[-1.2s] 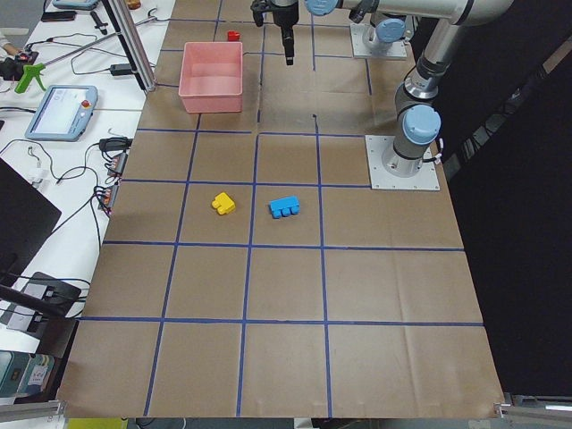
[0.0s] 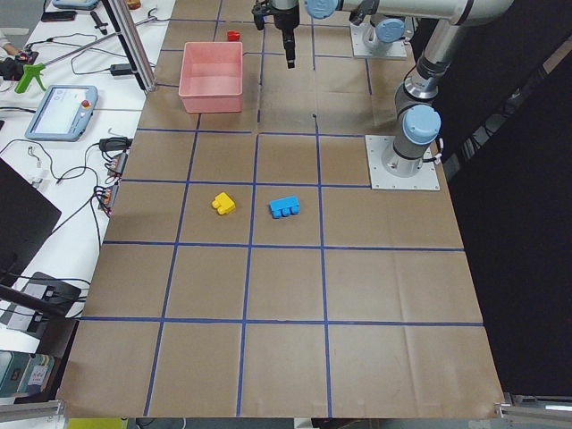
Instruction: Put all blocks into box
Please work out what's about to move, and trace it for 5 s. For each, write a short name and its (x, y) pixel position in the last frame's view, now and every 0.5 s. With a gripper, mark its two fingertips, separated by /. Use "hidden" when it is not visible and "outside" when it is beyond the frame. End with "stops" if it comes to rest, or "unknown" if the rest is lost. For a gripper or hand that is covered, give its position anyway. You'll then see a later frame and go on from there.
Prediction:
robot's left gripper: (291, 68)/(289, 52) (291, 69)/(289, 52) (291, 89)/(286, 73) (295, 130)/(285, 116) (280, 176)/(268, 159) (275, 209)/(264, 190) (276, 216)/(267, 197) (280, 216)/(272, 197) (285, 219)/(276, 199) (287, 218)/(279, 199) (284, 217)/(279, 203)
robot's right gripper: outside outside outside outside outside outside (285, 3)/outside (283, 6)/outside (281, 9)/(276, 1) stops

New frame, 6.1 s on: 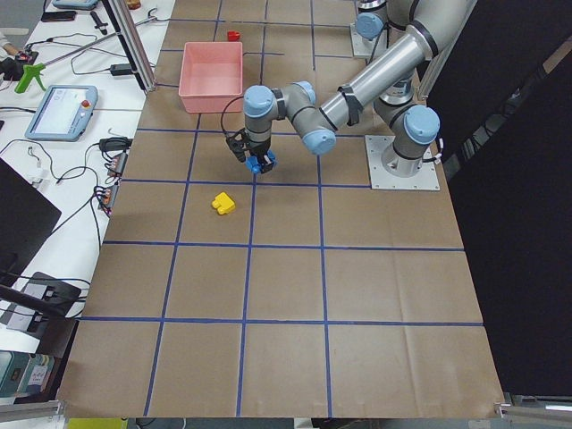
blue block: (261, 163) (239, 125) (217, 87) (217, 84) (219, 86) (220, 87) hidden hidden (220, 87) stops
green block: hidden hidden hidden hidden hidden hidden hidden hidden (219, 71) (229, 74) (233, 75)
robot's left gripper: (264, 173)/(255, 161) (241, 127)/(230, 116) (224, 94)/(212, 85) (218, 77)/(207, 68) (217, 84)/(201, 70) (216, 126)/(206, 109) (222, 178)/(224, 159) (217, 195)/(226, 177) (217, 197)/(227, 179) (217, 204)/(230, 185) (220, 207)/(233, 188)
robot's right gripper: outside outside outside outside outside outside (228, 12)/(232, 4) (216, 50)/(221, 42) (215, 66)/(222, 55) (215, 55)/(222, 43) (219, 19)/(226, 8)

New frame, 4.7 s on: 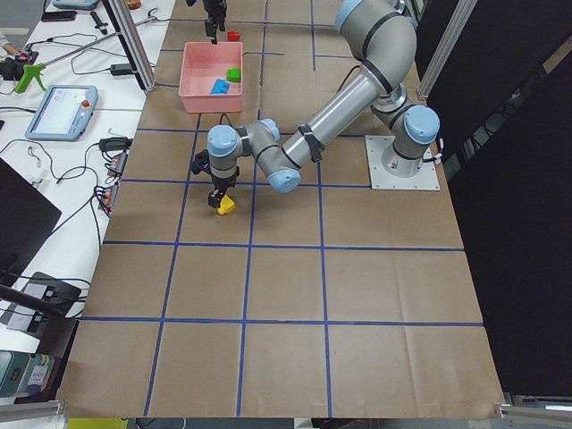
yellow block: (223, 204) (224, 204) (224, 204) (224, 205) (222, 198) (220, 191) (213, 154) (204, 108) (195, 61) (198, 70) (200, 78)
robot's left gripper: (219, 206)/(232, 187) (222, 210)/(235, 191) (221, 212)/(235, 194) (216, 212)/(231, 194) (217, 210)/(229, 195) (215, 202)/(224, 190) (204, 155)/(209, 142) (194, 98)/(194, 85) (197, 70)/(194, 57) (208, 75)/(204, 55) (199, 89)/(198, 69)
robot's right gripper: (217, 43)/(224, 31) (222, 6)/outside outside (238, 12)/(236, 3) (243, 33)/(239, 23) (242, 40)/(237, 30) (239, 41)/(235, 32) (237, 41)/(234, 34) (237, 41)/(235, 35) (237, 40)/(235, 36) (229, 28)/(228, 24)

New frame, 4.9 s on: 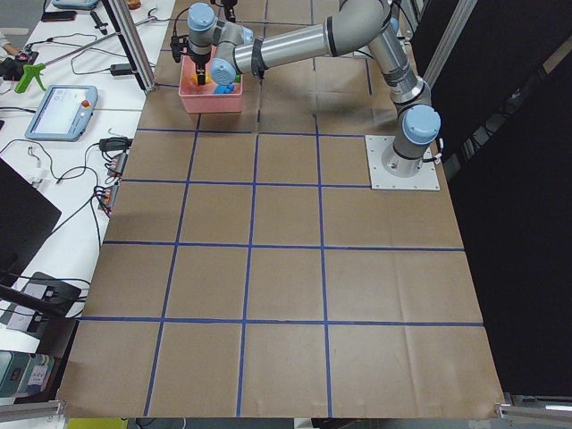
red block: hidden hidden hidden (207, 42) (210, 44) (212, 46) (219, 53) (216, 62) (214, 72) stops
robot's left gripper: (201, 84)/(199, 64) (210, 96)/(212, 78) (255, 83)/(256, 65) (271, 86)/(272, 70) (267, 82)/(270, 66) stops
robot's right gripper: (232, 33)/(231, 29) (219, 2)/outside (212, 6)/(215, 2) (209, 43)/(213, 39) (211, 58)/(217, 50) (211, 52)/(220, 41) (221, 57)/(225, 45) (215, 58)/(214, 45) (214, 52)/(217, 39) (224, 25)/(228, 12) outside

